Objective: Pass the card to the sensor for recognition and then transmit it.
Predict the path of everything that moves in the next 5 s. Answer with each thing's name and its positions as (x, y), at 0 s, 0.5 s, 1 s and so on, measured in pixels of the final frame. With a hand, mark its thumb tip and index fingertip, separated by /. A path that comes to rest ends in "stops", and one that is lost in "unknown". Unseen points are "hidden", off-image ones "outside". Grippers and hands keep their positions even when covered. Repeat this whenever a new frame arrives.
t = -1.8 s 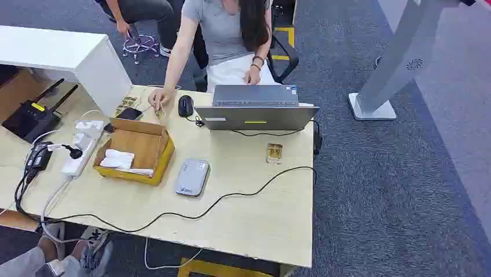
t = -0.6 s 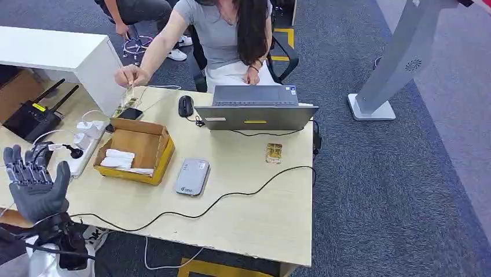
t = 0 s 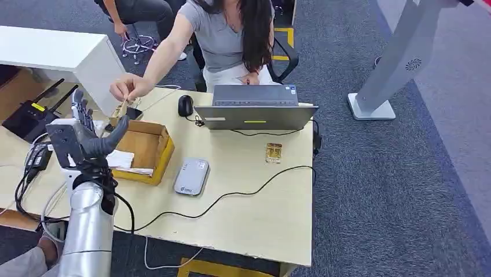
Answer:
gold patterned card: (123, 109) (135, 93) hidden (102, 48) (97, 35) (130, 67) (166, 103) (180, 130) (185, 151) (193, 167) (192, 168)
robot hand: (125, 118)/(89, 112) (146, 95)/(104, 58) (125, 64)/(98, 23) (115, 50)/(78, 0) (96, 38)/(87, 24) (128, 71)/(123, 57) (164, 106)/(161, 93) (179, 133)/(176, 120) (184, 153)/(185, 140) (192, 168)/(194, 156) (191, 172)/(193, 159)
human hand on the left: (130, 98)/(124, 99) (152, 88)/(145, 90) (136, 55)/(127, 50) (114, 44)/(107, 43) (104, 41)/(101, 37) (189, 95)/(183, 103) (189, 99)/(183, 105) stops

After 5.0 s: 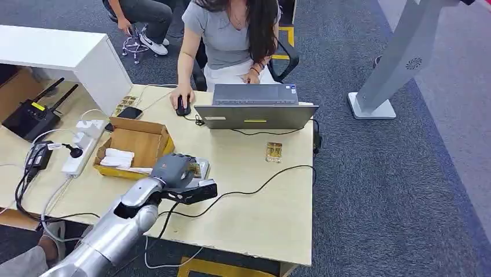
gold patterned card: (192, 168) (166, 93) (139, 35) (126, 24) (157, 63) (191, 104) (179, 109) (162, 117) stops
robot hand: (191, 172)/(193, 159) (164, 98)/(162, 82) (136, 40)/(131, 23) (120, 28)/(110, 4) (125, 45)/(106, 3) (138, 95)/(120, 44) (149, 172)/(140, 127) (139, 195)/(132, 149) (130, 191)/(124, 146) (126, 188)/(118, 146) (128, 186)/(119, 146)
human hand on the left: (193, 100)/(185, 107) (193, 101)/(185, 107) (171, 78)/(162, 79) (139, 43)/(129, 40) (160, 64)/(153, 69) (190, 98)/(187, 107) (178, 99)/(174, 105) (173, 101)/(166, 103) (193, 100)/(185, 105) stops

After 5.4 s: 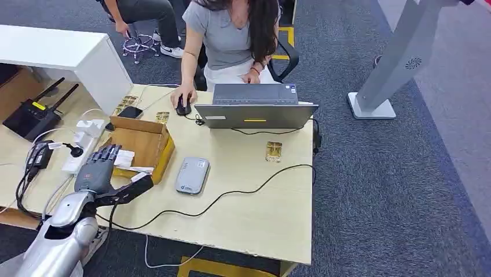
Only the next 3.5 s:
gold patterned card: hidden hidden hidden (129, 170) (124, 145) (105, 69) (115, 55) (151, 98)
robot hand: (130, 184)/(120, 146) (134, 184)/(123, 147) (127, 178)/(130, 158) (124, 168)/(128, 165) (119, 142)/(122, 139) (98, 66)/(99, 60) (98, 36)/(86, 13) (119, 50)/(84, 7)
human hand on the left: (193, 101)/(185, 106) (193, 101)/(186, 106) (193, 102)/(185, 106) (193, 102)/(184, 105) (193, 101)/(183, 105) (162, 74)/(151, 89) (150, 71)/(141, 89) (166, 96)/(160, 108)
bystander's hand: (129, 31)/(127, 37) (139, 27)/(137, 33) (137, 28)/(134, 34) (131, 25)/(128, 31) outside outside outside outside

